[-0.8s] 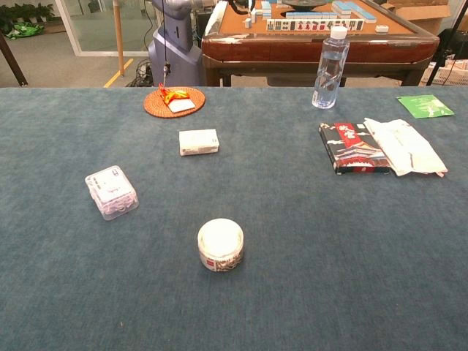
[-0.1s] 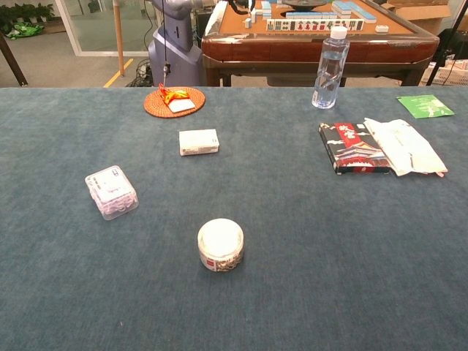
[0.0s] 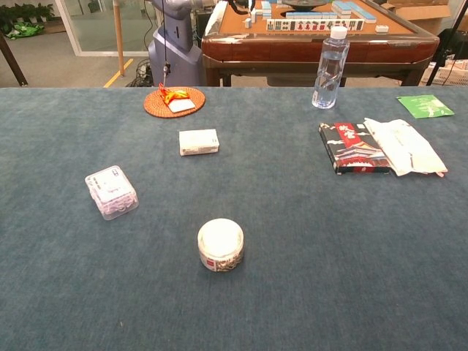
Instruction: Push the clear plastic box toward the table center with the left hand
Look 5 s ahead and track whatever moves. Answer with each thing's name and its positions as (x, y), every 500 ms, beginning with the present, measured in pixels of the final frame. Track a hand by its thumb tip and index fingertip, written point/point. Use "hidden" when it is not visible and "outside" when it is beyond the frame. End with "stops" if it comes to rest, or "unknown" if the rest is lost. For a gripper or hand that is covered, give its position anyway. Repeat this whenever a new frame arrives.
clear plastic box: (112, 192) (112, 192) (112, 192) (112, 192) (112, 192) (120, 193) (141, 191) (165, 187) (188, 183) (202, 180) (205, 180)
left robot hand: outside (11, 165)/(44, 80) (39, 184)/(74, 110) (57, 189)/(91, 118) (71, 186)/(102, 118) (91, 188)/(122, 122) (117, 189)/(147, 122) (141, 186)/(172, 119) (166, 184)/(197, 117) (189, 185)/(222, 118) (148, 179)/(185, 106)

